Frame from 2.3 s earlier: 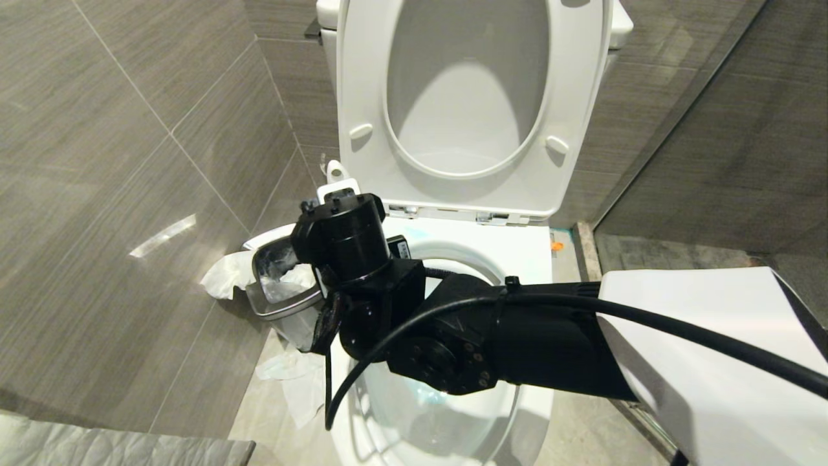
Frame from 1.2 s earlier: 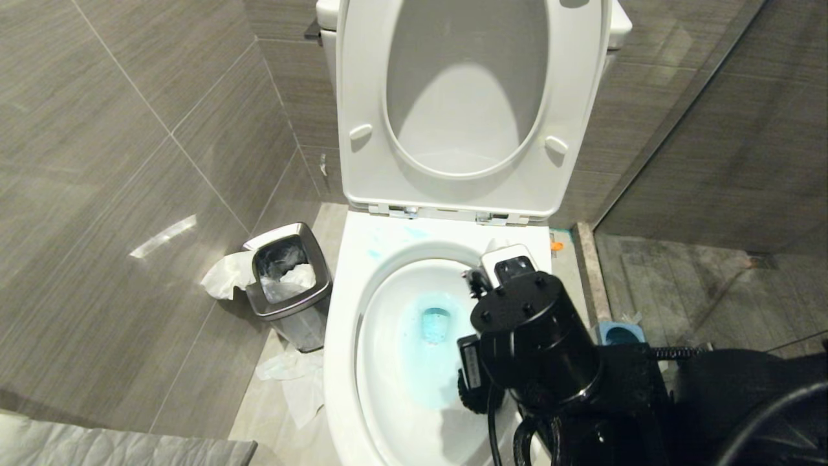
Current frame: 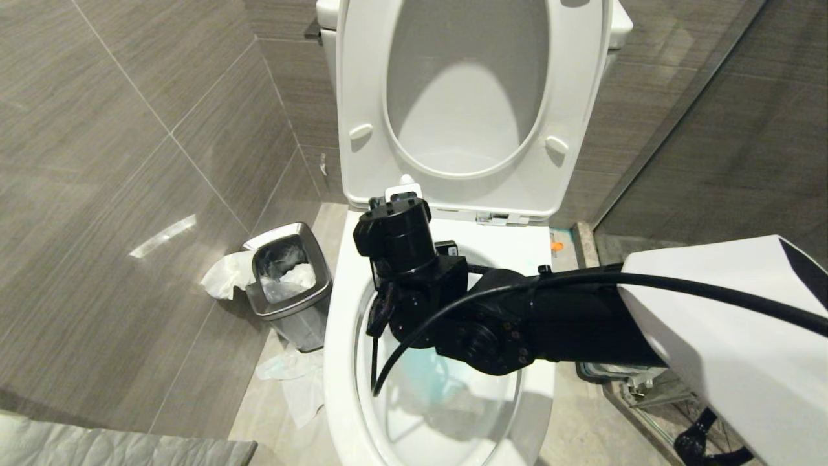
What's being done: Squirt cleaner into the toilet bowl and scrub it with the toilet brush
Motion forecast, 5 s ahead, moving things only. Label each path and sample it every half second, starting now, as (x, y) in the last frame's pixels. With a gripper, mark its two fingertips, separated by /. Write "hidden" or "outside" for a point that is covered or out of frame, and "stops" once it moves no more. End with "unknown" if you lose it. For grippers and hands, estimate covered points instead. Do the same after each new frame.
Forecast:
white toilet brush with black bristles: (413, 251) (397, 256) (410, 248) (425, 238) (436, 242) (432, 293) (419, 330) (418, 276) (444, 259) (474, 279) (436, 312)
robot's right gripper: (409, 244)/(417, 243) (395, 249)/(404, 247) (407, 235)/(417, 234) (424, 225)/(434, 225) (428, 230)/(439, 230) (438, 294)/(449, 292) (410, 339)/(420, 337) (389, 274)/(399, 274) (457, 222)/(465, 223) (486, 272)/(495, 272) (429, 299)/(439, 298)

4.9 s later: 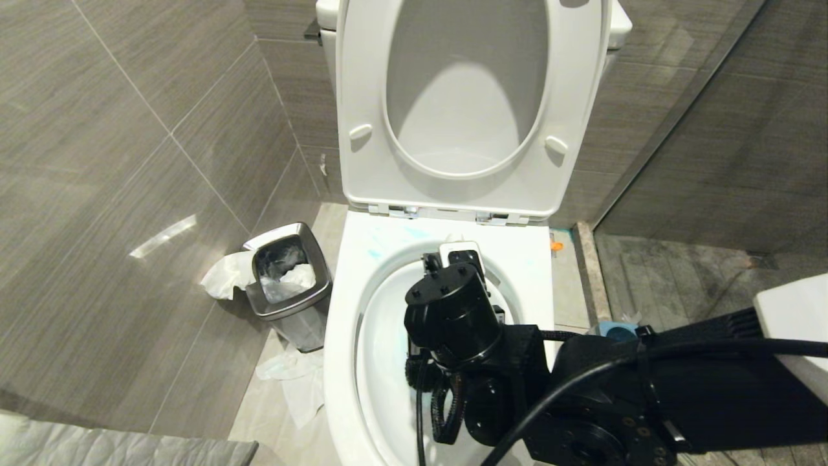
white toilet brush with black bristles: (437, 317) (426, 278) (438, 267) (434, 276) (464, 243) (486, 217) (492, 222) (495, 228) (500, 229) (503, 219) (523, 197)
robot's right gripper: (437, 304)/(446, 303) (414, 270)/(423, 270) (434, 256)/(443, 256) (430, 276)/(438, 276) (461, 245)/(470, 244) (480, 218)/(492, 217) (484, 225)/(497, 223) (487, 232)/(500, 231) (493, 233)/(505, 231) (492, 225)/(505, 224) (506, 204)/(520, 204)

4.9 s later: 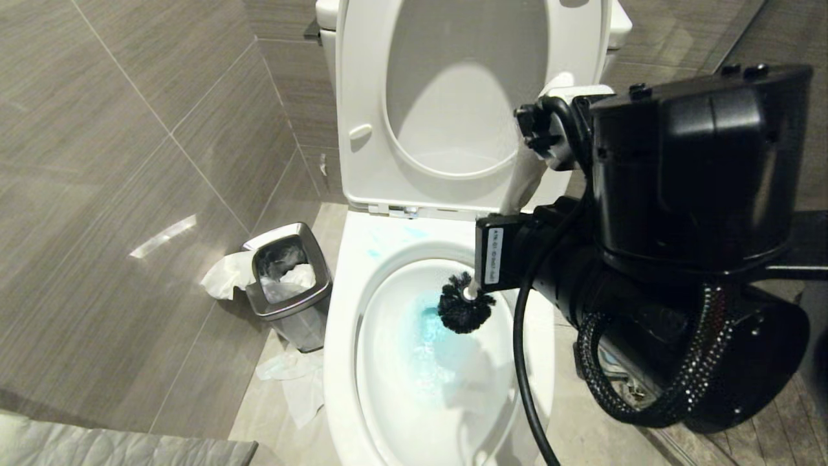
white toilet brush with black bristles: (507, 211) (565, 159) (629, 136) (685, 147) (706, 182) (699, 236) (699, 268) (697, 282) (678, 299) (664, 305) (658, 311)
robot's right gripper: (498, 216)/(511, 215) (554, 164)/(568, 164) (638, 125)/(651, 125) (697, 133)/(710, 133) (707, 181)/(718, 181) (697, 234)/(707, 235) (703, 260)/(713, 261) (702, 273)/(711, 274) (687, 287)/(696, 288) (665, 298)/(674, 300) (659, 310)/(667, 312)

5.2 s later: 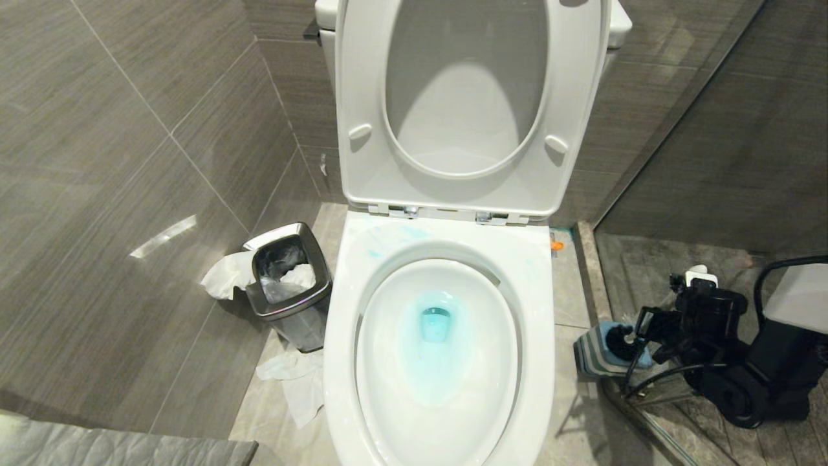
robot's right gripper: (658, 314)/(666, 316) (659, 322)/(661, 322) (649, 320)/(670, 325) (639, 332)/(686, 337) (651, 326)/(688, 324) (679, 293)/(680, 293) (711, 242)/(712, 242) (794, 183)/(796, 183) outside outside outside

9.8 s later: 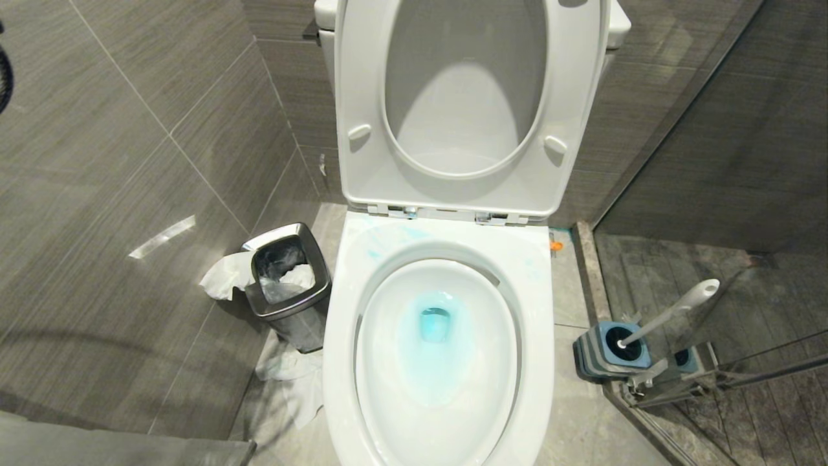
white toilet brush with black bristles: (662, 316) (662, 316) (662, 316) (662, 316) (677, 308) (700, 298) (720, 292) stops

